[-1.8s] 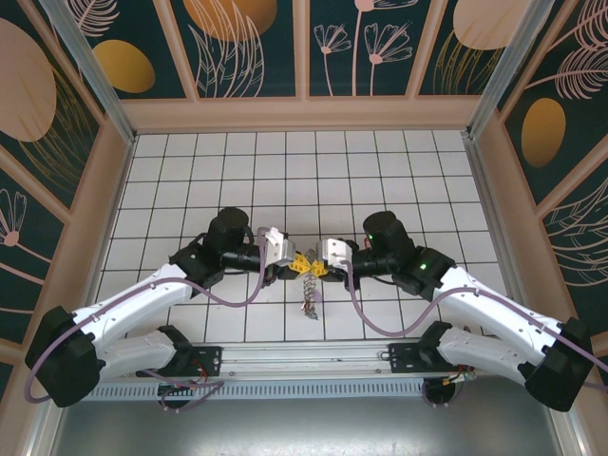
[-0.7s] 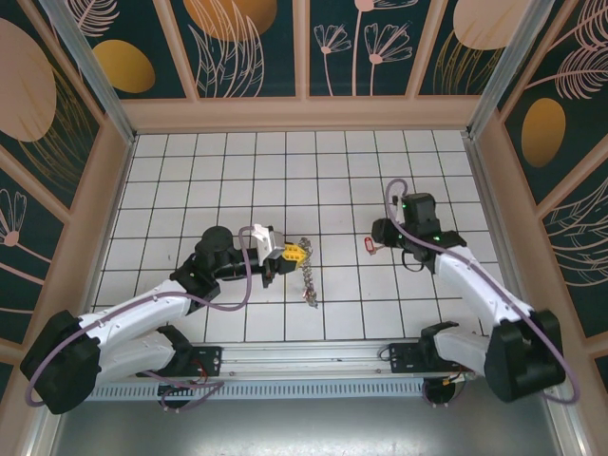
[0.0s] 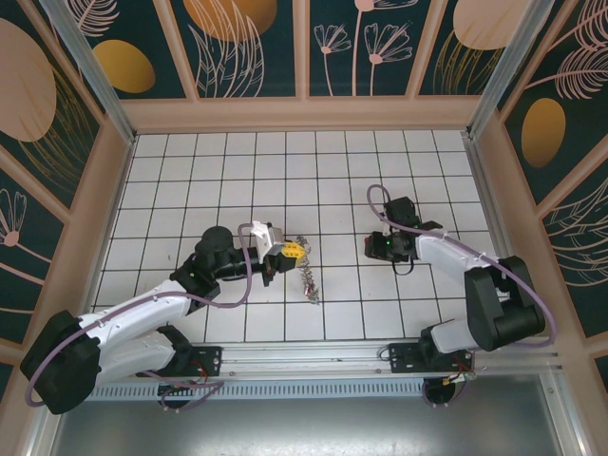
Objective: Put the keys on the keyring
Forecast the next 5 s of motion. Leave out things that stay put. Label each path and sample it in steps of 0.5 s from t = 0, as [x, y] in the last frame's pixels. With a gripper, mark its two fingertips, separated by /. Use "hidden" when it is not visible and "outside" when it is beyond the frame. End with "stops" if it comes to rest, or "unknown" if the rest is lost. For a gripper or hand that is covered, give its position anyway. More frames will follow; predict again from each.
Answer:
large metal keyring with small rings: [306, 267] [306, 267] [306, 266] [305, 267] [305, 267] [306, 267] [305, 262] [304, 258] stops
key with red tag: [370, 246] hidden hidden hidden [337, 253] [314, 265] [310, 256] [309, 250] [305, 242] stops
robot's left gripper: [305, 252]/[305, 253] [305, 252]/[305, 253] [304, 251]/[305, 252] [305, 253]/[305, 253] [304, 253]/[304, 253] [305, 252]/[305, 253] [304, 245]/[304, 246] [303, 243]/[303, 243] [300, 241]/[300, 242] stops
robot's right gripper: [370, 251]/[380, 252] [369, 248]/[372, 248] [367, 250]/[372, 250] [368, 250]/[368, 250] [340, 250]/[341, 250] [313, 261]/[313, 260] [309, 250]/[309, 250] [311, 242]/[311, 241] [309, 239]/[309, 239] [309, 236]/[310, 236] [307, 238]/[313, 233]

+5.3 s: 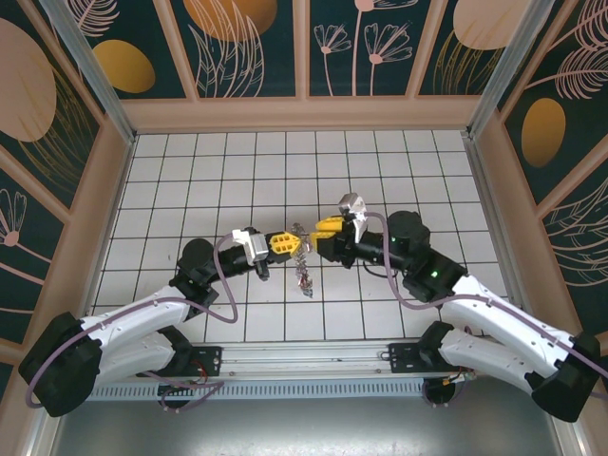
key with red tag: [308, 244] [304, 249] [306, 251] [307, 253] [308, 255] [312, 254] stops
robot's right gripper: [311, 235]/[317, 227] [314, 245]/[320, 233] [317, 250]/[320, 240] [316, 262]/[320, 245] [312, 255]/[314, 247] [316, 249]/[316, 248] [317, 248]/[318, 244] [326, 247]/[329, 237] [316, 248]/[317, 247] [311, 250]/[311, 248] [327, 253]/[330, 243]

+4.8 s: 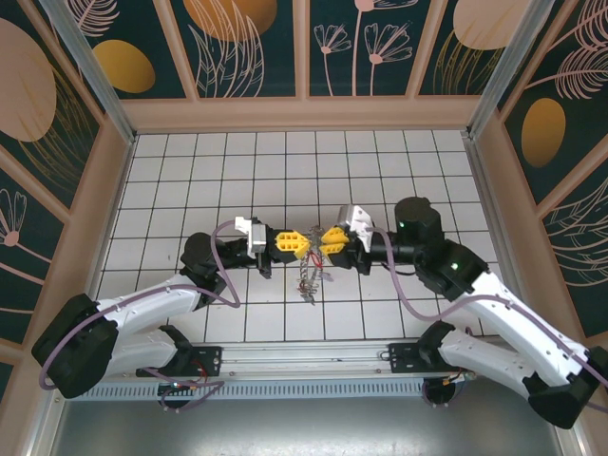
key with red tag: [315, 259] [313, 256] [311, 256] [313, 259] [314, 263] [316, 266] stops
robot's left gripper: [308, 243]/[308, 244] [308, 243]/[308, 244] [307, 243]/[307, 244] [305, 237]/[306, 247] [308, 244]/[309, 257] [307, 251]/[307, 261] [311, 249]/[310, 257] [313, 258]/[313, 259] [313, 256]/[313, 257] [312, 252]/[311, 263] [310, 257]/[310, 265]
robot's right gripper: [321, 249]/[323, 241] [321, 254]/[324, 243] [313, 247]/[314, 241] [314, 248]/[315, 248] [316, 253]/[316, 253] [316, 255]/[316, 255] stops

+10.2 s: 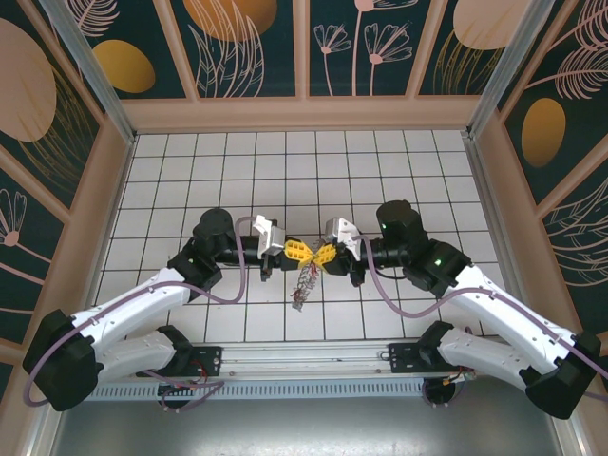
robot's right gripper: [315, 261]/[315, 261] [319, 265]/[319, 265] [316, 266]/[316, 266] [317, 266]/[317, 266] [317, 267]/[317, 267] [319, 269]/[320, 261] [318, 266]/[318, 265] [318, 268]/[319, 260] [322, 269]/[323, 260] [324, 271]/[326, 255] [317, 267]/[319, 256]

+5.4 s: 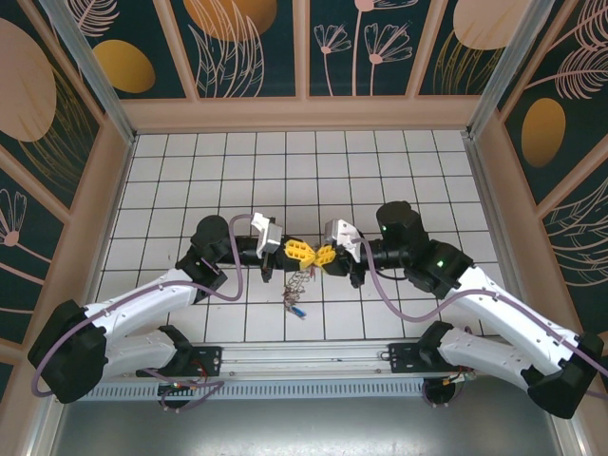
robot's left gripper: [315, 256]/[315, 257] [312, 250]/[312, 259] [311, 261]/[309, 274] [313, 261]/[312, 270] [317, 262]/[316, 264] [314, 264]/[314, 264] [314, 262]/[313, 262] [313, 260]/[313, 261] [313, 256]/[313, 257] [312, 260]/[312, 261] [313, 263]/[312, 264]
robot's right gripper: [315, 261]/[315, 261] [320, 266]/[320, 266] [318, 268]/[318, 267] [317, 269]/[317, 268] [317, 268]/[317, 268] [319, 270]/[320, 263] [315, 268]/[315, 267] [317, 267]/[317, 263] [325, 282]/[327, 269] [321, 271]/[322, 263] [315, 271]/[316, 263]

